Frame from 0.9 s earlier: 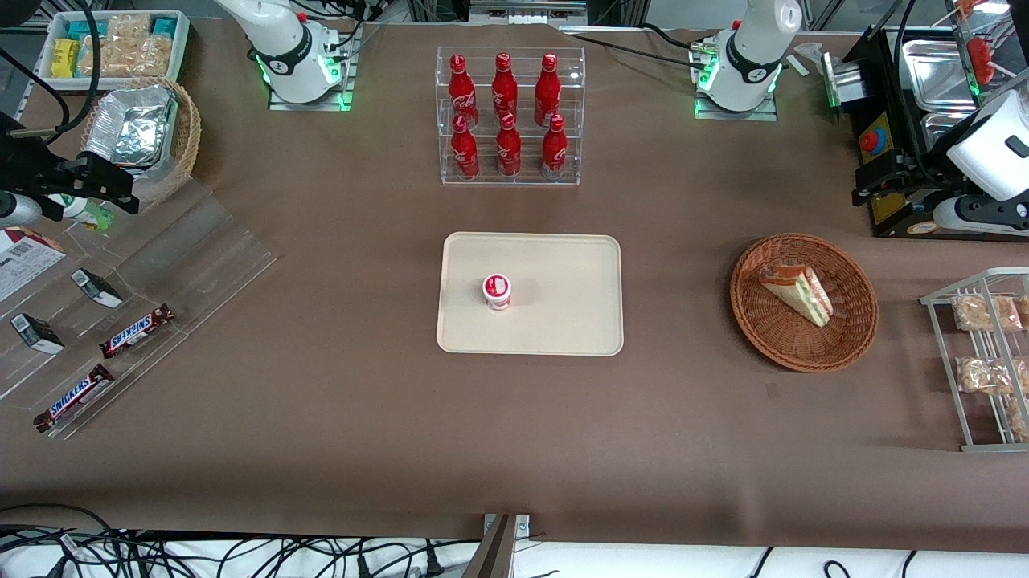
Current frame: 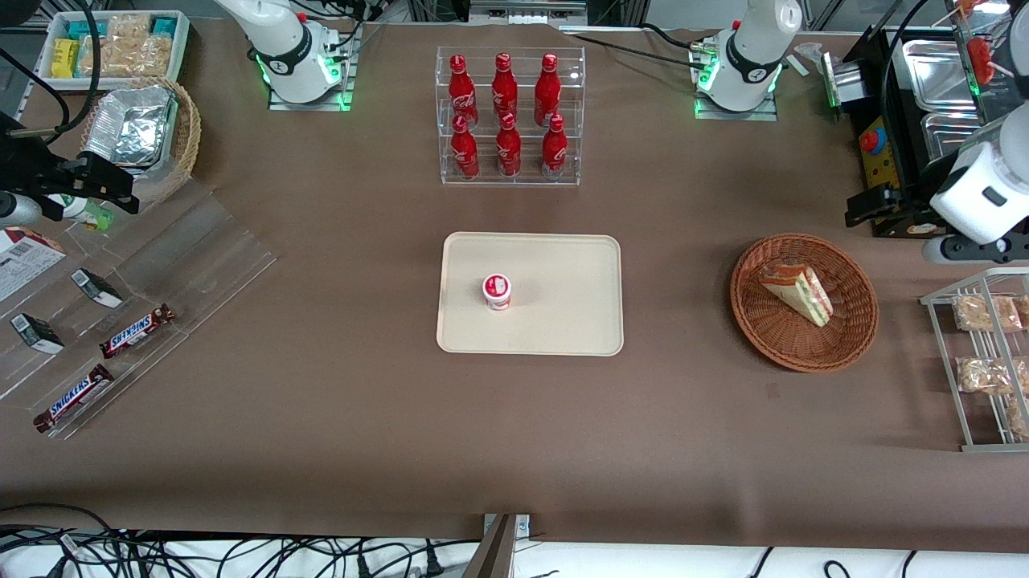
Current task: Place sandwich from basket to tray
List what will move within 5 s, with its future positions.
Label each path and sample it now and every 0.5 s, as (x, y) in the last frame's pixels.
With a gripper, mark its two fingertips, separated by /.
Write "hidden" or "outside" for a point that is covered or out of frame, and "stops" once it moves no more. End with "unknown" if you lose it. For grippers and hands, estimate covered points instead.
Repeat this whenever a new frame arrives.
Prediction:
wrapped triangular sandwich: (799, 294) (799, 294) (799, 294) (799, 294) (799, 294) (799, 294) (799, 294) (802, 295) (812, 291) (799, 286) (732, 274)
gripper: (849, 220)/(911, 218) (824, 257)/(877, 243) (819, 281)/(860, 258) (804, 288)/(840, 263) (791, 299)/(821, 271) (789, 303)/(819, 274) (783, 300)/(811, 273) (788, 291)/(799, 281) (808, 282)/(816, 276) (808, 275)/(817, 270) (727, 259)/(738, 257)

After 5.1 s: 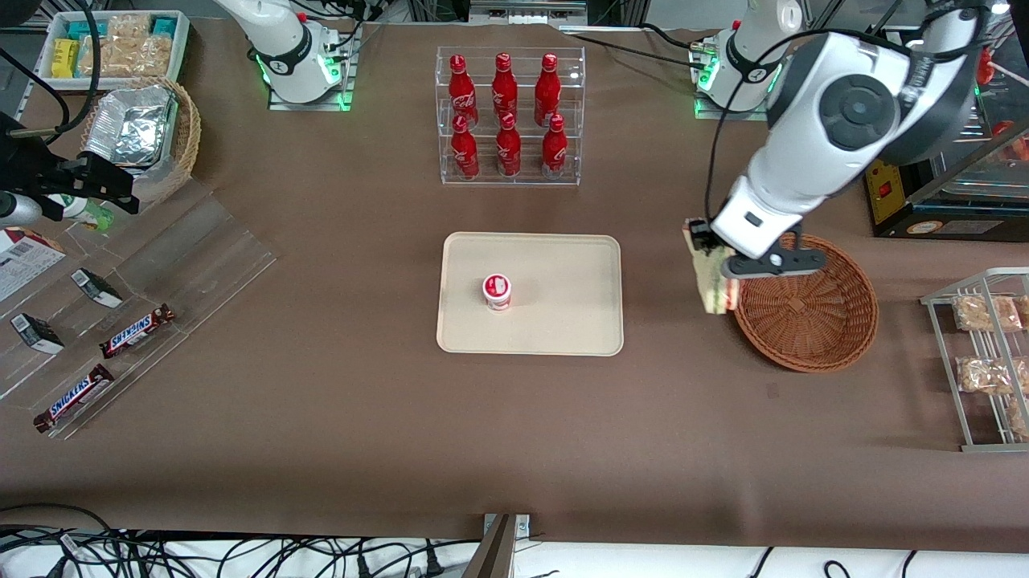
wrapped triangular sandwich: (712, 270) (657, 254) (610, 257) (590, 272) (582, 286) stops
gripper: (709, 252)/(720, 251) (650, 226)/(661, 226) (603, 229)/(614, 230) (583, 249)/(592, 250) (578, 269)/(587, 270) (574, 275)/(582, 275) (560, 270)/(590, 272) (566, 284)/(610, 282) (591, 301)/(639, 290) (652, 314)/(702, 293) (685, 307)/(737, 286)

